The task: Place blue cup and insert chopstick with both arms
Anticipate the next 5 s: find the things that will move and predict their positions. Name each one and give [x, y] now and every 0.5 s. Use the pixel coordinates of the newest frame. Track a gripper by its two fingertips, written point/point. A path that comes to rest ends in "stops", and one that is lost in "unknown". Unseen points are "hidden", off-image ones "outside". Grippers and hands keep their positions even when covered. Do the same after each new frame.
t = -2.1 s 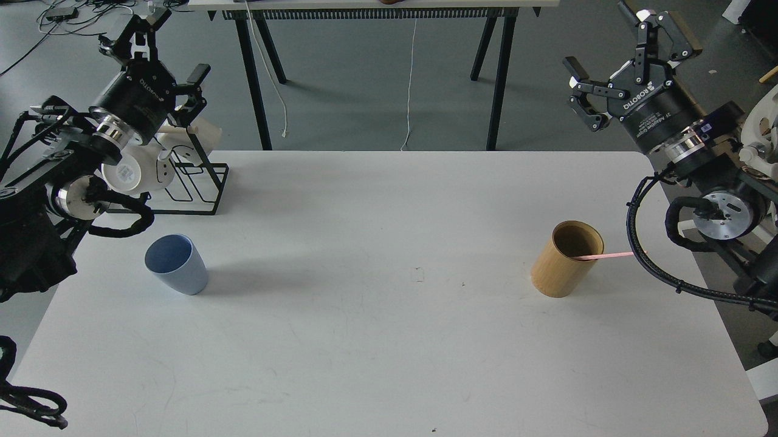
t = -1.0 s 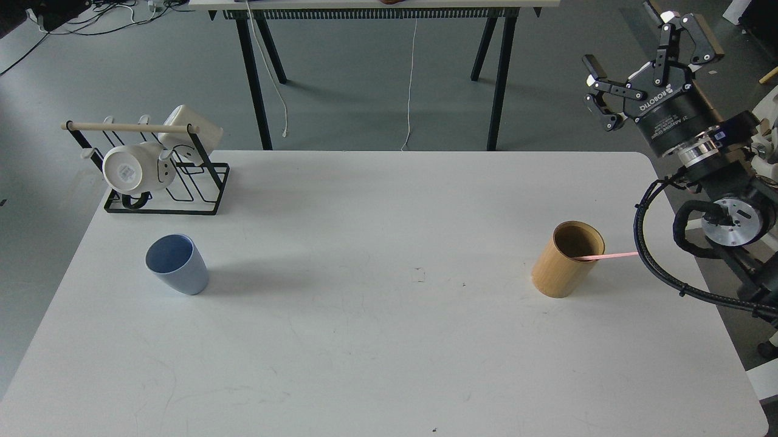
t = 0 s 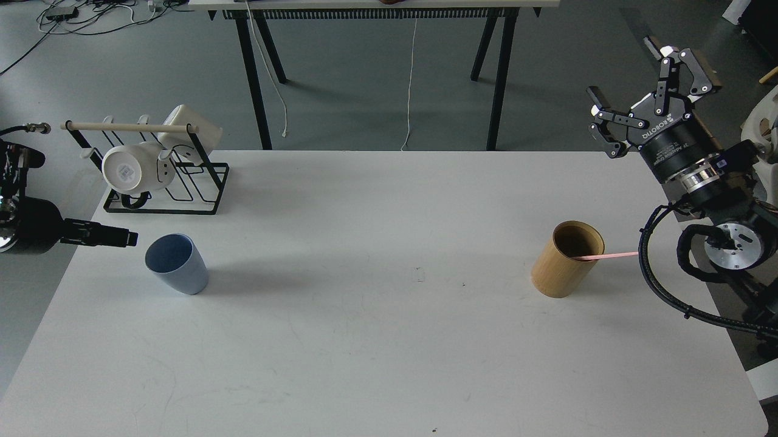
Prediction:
blue cup: [176, 263] [176, 263] [179, 262] [187, 259] [195, 256] [274, 241] [386, 236] [403, 240] [381, 237] [381, 241] [382, 245]
robot's left gripper: [130, 240]/[84, 235] [148, 249]/[104, 246] [168, 248]/[127, 246] [166, 252]/[157, 252] [168, 252]/[168, 252] [262, 202]/[262, 202] [368, 218]/[368, 218] [386, 216]/[386, 216] [365, 221]/[364, 220] [367, 227]/[362, 224] [385, 235]/[355, 216]
robot's right gripper: [645, 38]/[592, 84] [645, 45]/[593, 91] [650, 50]/[597, 95] [650, 57]/[598, 101] [650, 62]/[598, 106] [686, 45]/[629, 89] [754, 23]/[686, 67] [762, 43]/[695, 85] stops

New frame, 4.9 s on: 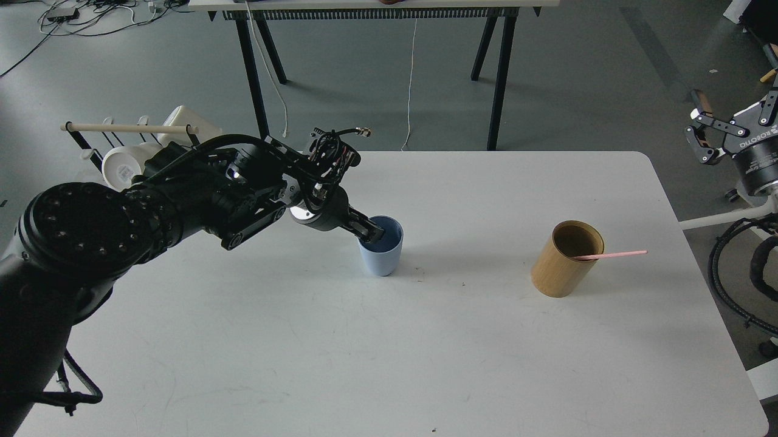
pink chopstick: [594, 256] [594, 256] [594, 256] [594, 256] [594, 256] [594, 256] [594, 256] [594, 256] [600, 253] [610, 237] [640, 184]
robot's left gripper: [379, 237]/[352, 217] [411, 176]/[377, 180] [337, 77]/[340, 121] [348, 72]/[360, 119] [341, 86]/[352, 132] [338, 100]/[349, 145] [335, 105]/[346, 150] [333, 109]/[344, 153] [330, 120]/[341, 163] stops
robot's right gripper: [765, 46]/[697, 87] outside/[693, 48] [653, 112]/[684, 112] [620, 193]/[655, 179] [600, 229]/[635, 212] [598, 249]/[630, 235] [591, 252]/[617, 242] [598, 242]/[607, 239] [606, 229]/[606, 229] [621, 209]/[621, 209] [656, 153]/[656, 153]

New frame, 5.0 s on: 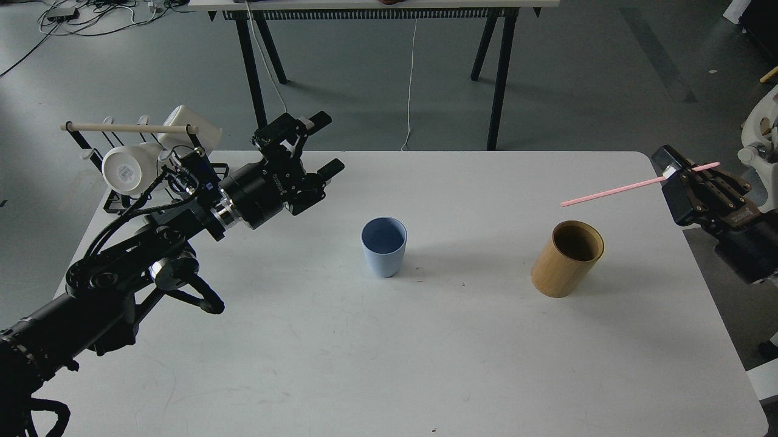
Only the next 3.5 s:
pink chopstick: [641, 183] [597, 100] [453, 168] [428, 197] [408, 235] stops
robot's left gripper: [330, 123]/[341, 166] [310, 121]/[323, 164] [261, 126]/[277, 168] [262, 136]/[278, 178] [266, 140]/[282, 181] [266, 132]/[284, 174] [210, 38]/[245, 87] [217, 58]/[251, 105]
robot's right gripper: [656, 152]/[656, 152] [608, 57]/[608, 57] [453, 134]/[453, 134] [426, 166]/[427, 165] [399, 194]/[427, 170] [449, 45]/[471, 56] [582, 24]/[544, 81] [638, 19]/[586, 73]

